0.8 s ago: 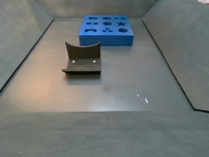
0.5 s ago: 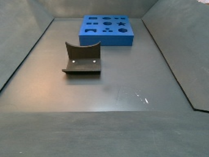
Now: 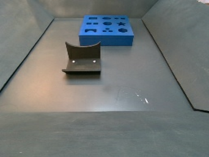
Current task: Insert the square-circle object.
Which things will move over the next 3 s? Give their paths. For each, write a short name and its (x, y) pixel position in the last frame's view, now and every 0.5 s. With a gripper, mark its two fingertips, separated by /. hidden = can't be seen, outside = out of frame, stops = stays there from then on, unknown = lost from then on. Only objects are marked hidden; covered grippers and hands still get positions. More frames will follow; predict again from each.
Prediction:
red two-pronged square-circle peg: hidden hidden (114, 1) (114, 5) (118, 8) (122, 9) (122, 10)
robot gripper: outside outside outside outside (120, 5)/(119, 3) (123, 5)/(123, 4) (123, 9)/(123, 8)

